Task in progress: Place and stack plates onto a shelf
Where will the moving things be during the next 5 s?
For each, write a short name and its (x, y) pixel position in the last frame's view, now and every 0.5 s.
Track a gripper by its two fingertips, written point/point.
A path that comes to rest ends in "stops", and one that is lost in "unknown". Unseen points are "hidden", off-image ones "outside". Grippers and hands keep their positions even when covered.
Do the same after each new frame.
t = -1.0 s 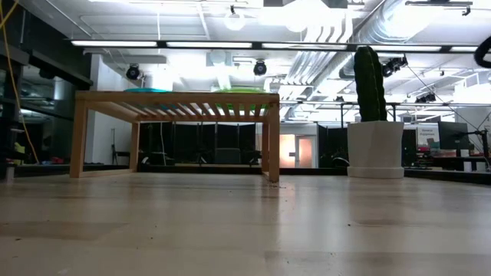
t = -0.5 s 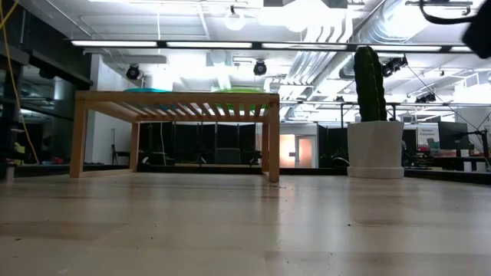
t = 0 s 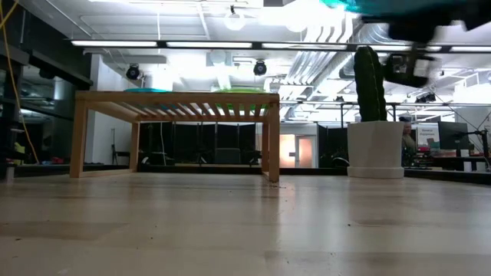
translucent teal plate: (367, 2) (272, 29) (176, 56) (159, 84) (155, 91) stops
robot's right gripper: (389, 16)/(389, 16) (241, 23)/(241, 23) (197, 57)/(197, 57) (192, 86)/(192, 86) (185, 75)/(188, 80) (197, 65)/(208, 79) (271, 27)/(276, 46) outside outside outside outside

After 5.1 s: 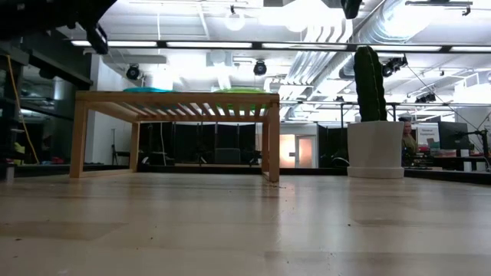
robot's left gripper: outside (126, 17)/(126, 17) (131, 41)/(131, 41) (131, 46)/(131, 46) (131, 46)/(131, 46) (125, 31)/(125, 31) (124, 63)/(124, 63) stops
robot's right gripper: outside outside outside outside outside/(404, 11) (415, 22)/(405, 33) (418, 43)/(408, 52) (417, 54)/(408, 64) stops

